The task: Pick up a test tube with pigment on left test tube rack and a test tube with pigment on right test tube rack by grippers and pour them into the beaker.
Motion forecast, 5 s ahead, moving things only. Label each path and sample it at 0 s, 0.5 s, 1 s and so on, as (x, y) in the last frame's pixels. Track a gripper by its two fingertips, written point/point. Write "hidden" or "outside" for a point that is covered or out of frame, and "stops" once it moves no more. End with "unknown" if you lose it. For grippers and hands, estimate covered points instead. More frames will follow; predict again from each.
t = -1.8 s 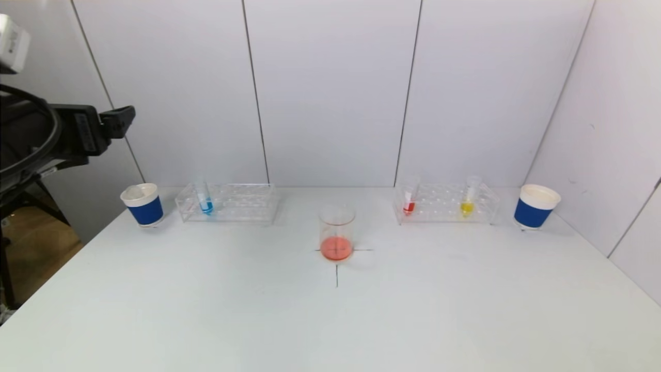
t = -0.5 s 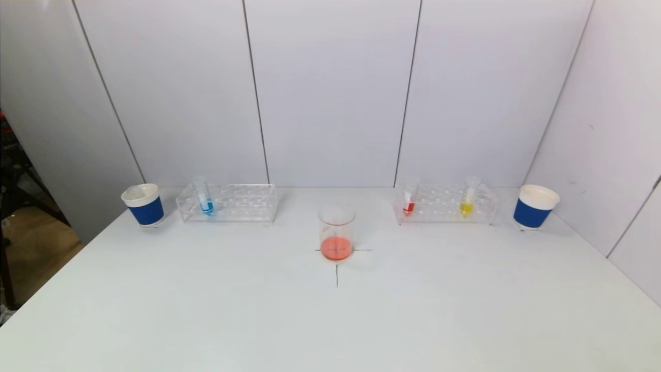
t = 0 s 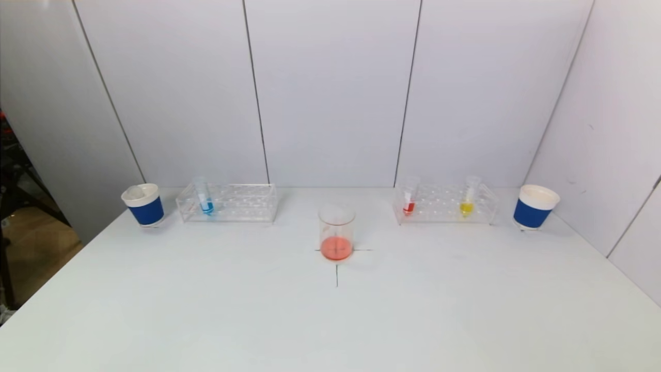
robot's right gripper: outside outside outside outside outside outside outside outside/(626, 299) outside outside (635, 114)/outside

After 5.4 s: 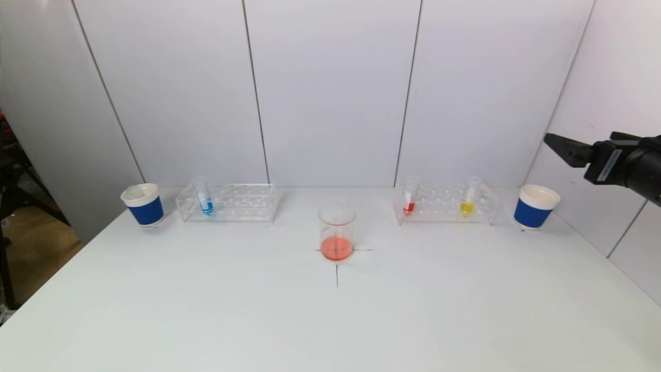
robot's right gripper: (556, 131)/(619, 133) (512, 152)/(566, 154) (490, 162)/(538, 165) (473, 172)/(517, 174) (466, 178)/(509, 180) (460, 181)/(501, 184) (457, 183)/(496, 186) (456, 180)/(495, 183) (454, 179)/(492, 181) stops

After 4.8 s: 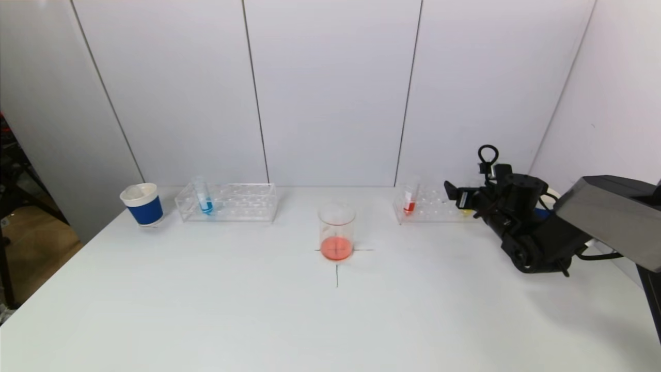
test tube with yellow pigment: (470, 196) (470, 196) (470, 196) (471, 196) (472, 195) (478, 176) (485, 157) (491, 121) (498, 73) (461, 66) (407, 92)
robot's right gripper: (451, 179)/(489, 181) (452, 180)/(488, 182) (464, 181)/(476, 182) (464, 181)/(476, 182) (465, 180)/(476, 181) (466, 170)/(478, 170) (473, 148)/(486, 148) (487, 110)/(501, 109) (492, 54)/(507, 52) (443, 51)/(456, 45) (385, 85)/(393, 73)

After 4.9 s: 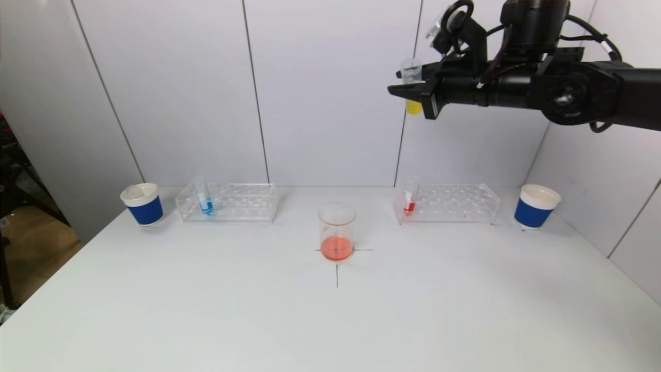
test tube with yellow pigment: (412, 87) (375, 125) (354, 153) (340, 169) (338, 177) (341, 179) (343, 177) (346, 176) (346, 174) (345, 172) (345, 166)
robot's right gripper: (393, 79)/(401, 68) (357, 123)/(361, 110) (340, 156)/(341, 142) (322, 171)/(322, 157) (324, 178)/(323, 165) (327, 180)/(326, 168) (329, 180)/(328, 169) (332, 174)/(331, 164) (333, 173)/(332, 163) (332, 171)/(330, 161) (332, 164)/(330, 155)

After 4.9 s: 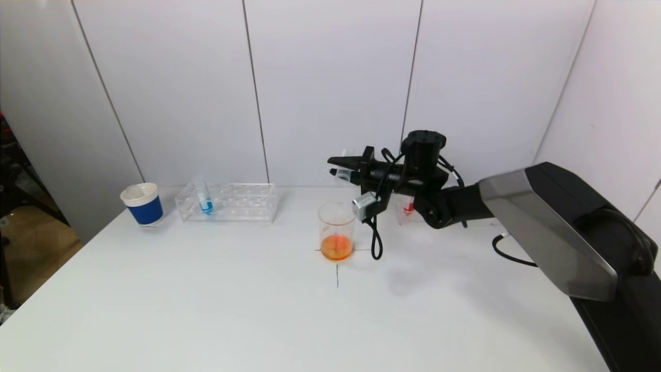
test tube with yellow pigment: (345, 166) (345, 166) (345, 160) (353, 137) (383, 117) (434, 111) (502, 114) (530, 123) (555, 134) (551, 152) (550, 165)
robot's right gripper: (332, 165)/(330, 156) (332, 164)/(331, 155) (333, 159)/(333, 148) (341, 128)/(347, 116) (368, 103)/(379, 95) (420, 97)/(433, 94) (487, 99)/(501, 98) (537, 102)/(553, 103) (544, 120)/(559, 121) (543, 137)/(557, 139) (542, 151)/(556, 153)

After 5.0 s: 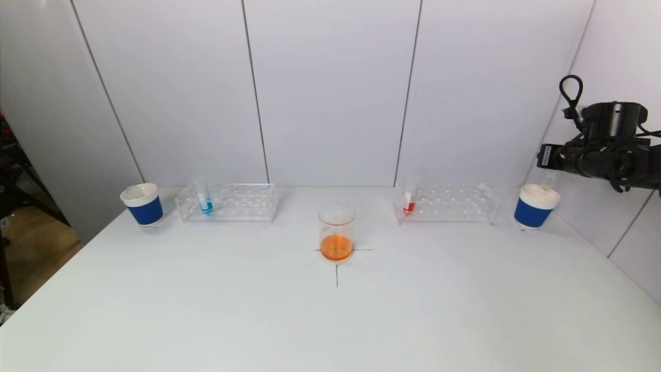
test tube with yellow pigment: (550, 165) (544, 177) (542, 185) (541, 190) (539, 196) (538, 202) stops
robot's right gripper: (542, 151)/(556, 153) (538, 163)/(552, 164) (537, 172)/(550, 174) (538, 176)/(551, 178) (535, 177)/(553, 179) (524, 174)/(567, 181) (523, 158)/(569, 163) (519, 154)/(574, 158) (581, 169)/(653, 175) outside outside

